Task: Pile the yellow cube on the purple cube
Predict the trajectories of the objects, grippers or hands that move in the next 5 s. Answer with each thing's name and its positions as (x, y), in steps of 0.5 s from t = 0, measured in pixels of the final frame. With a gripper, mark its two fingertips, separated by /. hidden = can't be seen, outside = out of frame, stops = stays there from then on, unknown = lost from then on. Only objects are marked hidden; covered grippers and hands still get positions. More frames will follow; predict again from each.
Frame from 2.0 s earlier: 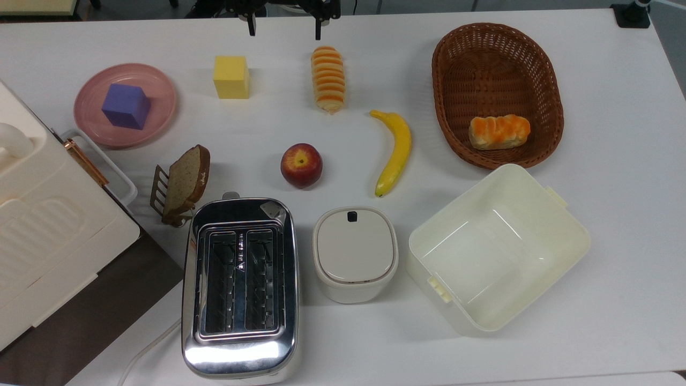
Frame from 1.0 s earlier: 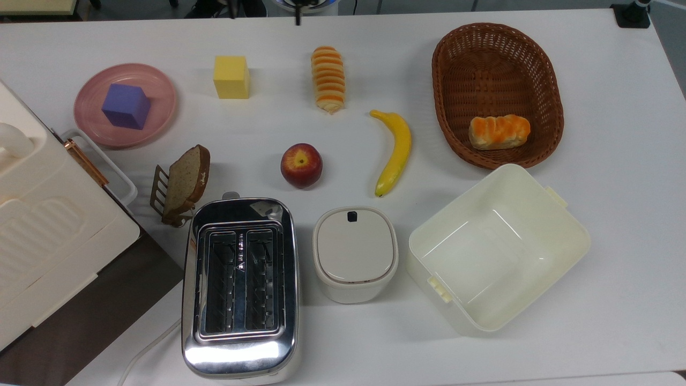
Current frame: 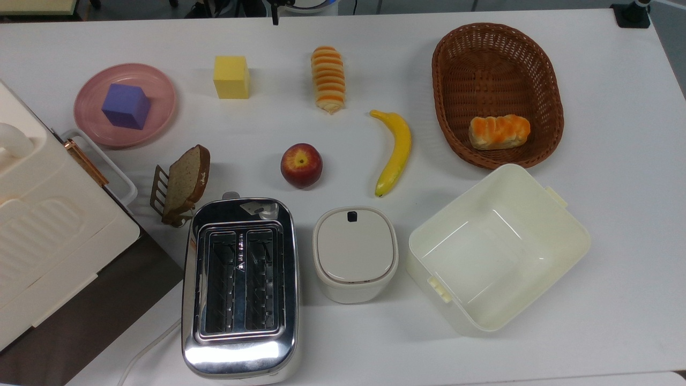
gripper: (215, 13)/(274, 20) outside outside outside outside outside outside outside outside outside (259, 7)/(304, 5)

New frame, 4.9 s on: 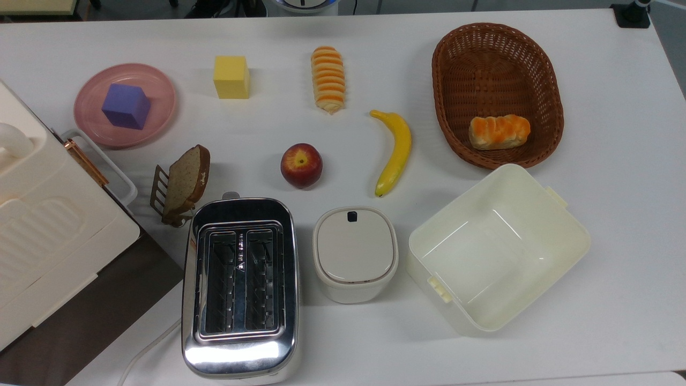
yellow cube: (232, 77) (232, 77) (232, 77) (232, 77) (232, 77) (232, 77) (232, 77) (230, 78) (215, 78) (180, 72) (143, 73)
gripper: (256, 4)/(302, 3) (267, 14)/(311, 10) (282, 30)/(325, 24) (291, 54)/(332, 48) (288, 61)/(330, 56) (236, 61)/(279, 56) (207, 59)/(251, 56) (208, 73)/(248, 71) (209, 76)/(236, 75) (176, 67)/(205, 67) (125, 70)/(157, 71)

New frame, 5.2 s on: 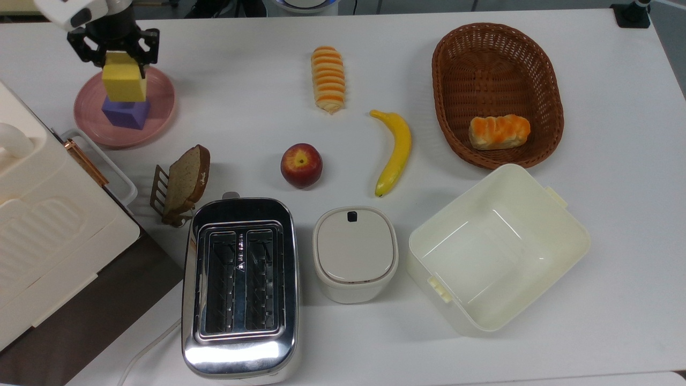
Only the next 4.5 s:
yellow cube: (124, 77) (112, 77) (117, 84) (113, 85) stops
gripper: (110, 74)/(142, 75) (97, 75)/(128, 75) (105, 82)/(135, 82) (100, 82)/(130, 83) (88, 83)/(137, 83) (83, 75)/(132, 75) (108, 73)/(159, 74) (201, 74)/(254, 78) (234, 45)/(291, 48) unknown

